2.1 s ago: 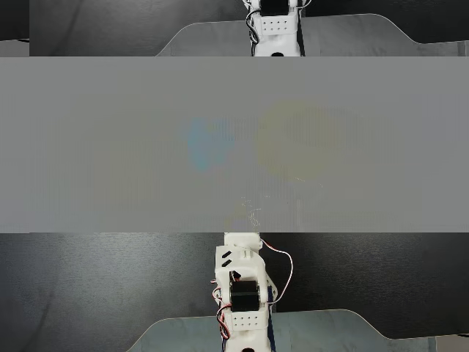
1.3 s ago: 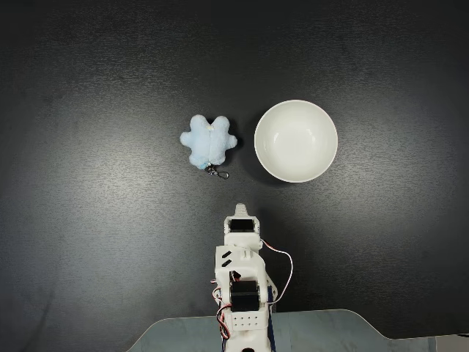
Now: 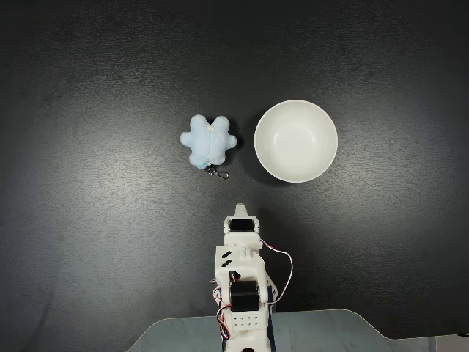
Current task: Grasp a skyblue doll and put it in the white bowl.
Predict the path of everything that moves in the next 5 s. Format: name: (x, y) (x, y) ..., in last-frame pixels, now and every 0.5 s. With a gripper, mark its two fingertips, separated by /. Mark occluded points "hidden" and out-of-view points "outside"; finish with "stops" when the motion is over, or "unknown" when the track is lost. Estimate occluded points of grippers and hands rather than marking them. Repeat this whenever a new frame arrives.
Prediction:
white robot gripper: (240, 205)/(241, 208) (240, 205)/(241, 208) (239, 205)/(240, 209) (236, 202)/(237, 206) (228, 115)/(229, 121) (216, 96)/(217, 103) (203, 114)/(206, 122) (175, 140)/(185, 155) (170, 130)/(198, 159) (175, 128)/(208, 158) (183, 129)/(217, 157)

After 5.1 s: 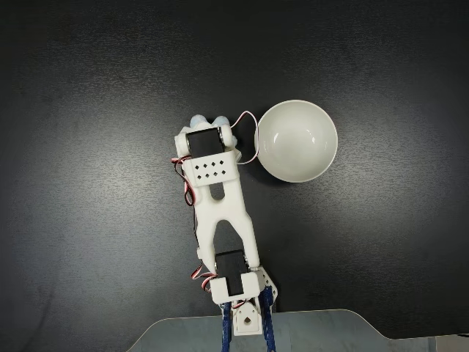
sky-blue plush doll: (209, 142) (209, 142) (209, 142) (209, 142) (204, 131) (199, 121) (213, 112) (291, 111) (309, 117) (309, 117) (312, 110)
white robot gripper: (185, 129)/(218, 156) (183, 126)/(219, 154) (183, 123)/(219, 152) (199, 135)/(218, 150) (196, 125)/(212, 139) (192, 116)/(206, 128) (207, 107)/(218, 119) (287, 104)/(295, 118) (306, 109)/(312, 124) (305, 109)/(311, 123) (306, 92)/(313, 110)

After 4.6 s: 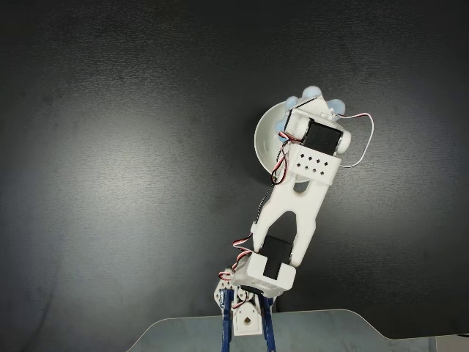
sky-blue plush doll: (309, 117) (313, 109) (320, 100) (319, 103) (289, 140) (282, 143) stops
white robot gripper: (305, 109)/(311, 123) (306, 87)/(314, 106) (319, 74)/(320, 95) (318, 77)/(319, 97) (311, 73)/(314, 120) (316, 60)/(318, 119) (283, 113)/(295, 156) (257, 150)/(269, 178) (236, 178)/(243, 193) (235, 198)/(236, 202) (240, 200)/(241, 205)

